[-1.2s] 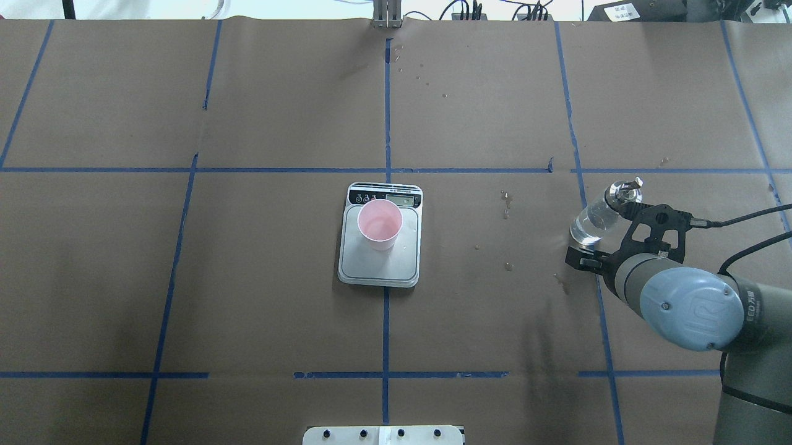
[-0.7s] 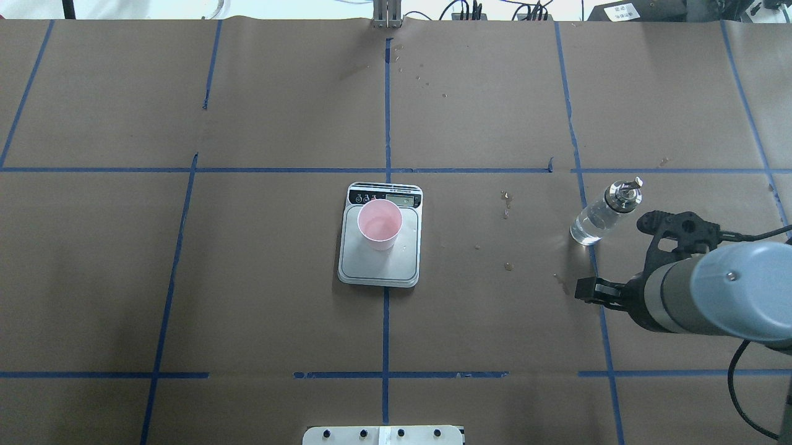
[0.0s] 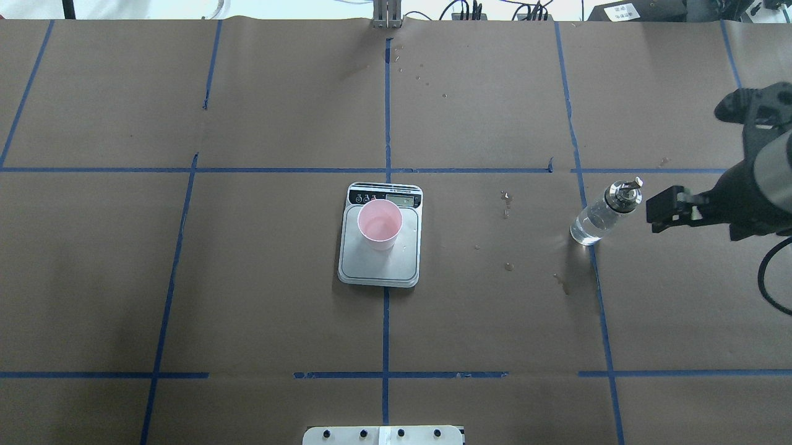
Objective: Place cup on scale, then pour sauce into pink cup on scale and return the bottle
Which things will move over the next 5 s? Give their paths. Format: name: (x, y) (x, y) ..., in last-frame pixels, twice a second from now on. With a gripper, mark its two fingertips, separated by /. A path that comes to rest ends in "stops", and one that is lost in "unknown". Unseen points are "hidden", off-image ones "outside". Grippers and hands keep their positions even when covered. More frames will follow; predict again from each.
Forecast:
robot's right gripper: (655, 228)/(728, 235) (768, 157)/outside outside outside outside outside outside stops

